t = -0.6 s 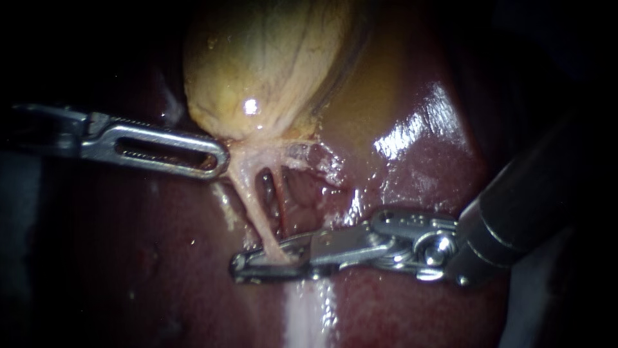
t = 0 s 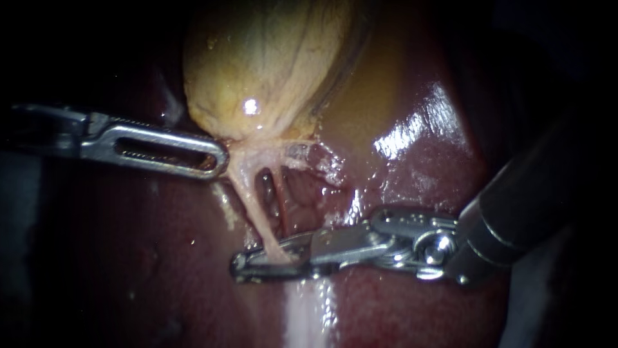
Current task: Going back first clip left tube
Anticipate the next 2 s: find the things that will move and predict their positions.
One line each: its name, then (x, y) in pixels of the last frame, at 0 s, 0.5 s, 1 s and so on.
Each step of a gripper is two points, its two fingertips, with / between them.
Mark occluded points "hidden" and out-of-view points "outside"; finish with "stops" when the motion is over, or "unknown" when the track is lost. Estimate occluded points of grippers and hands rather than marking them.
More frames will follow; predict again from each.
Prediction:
right gripper: (234, 258)/(235, 277) (258, 240)/(252, 279) (288, 219)/(277, 276) (335, 190)/(336, 253) (359, 171)/(365, 235)

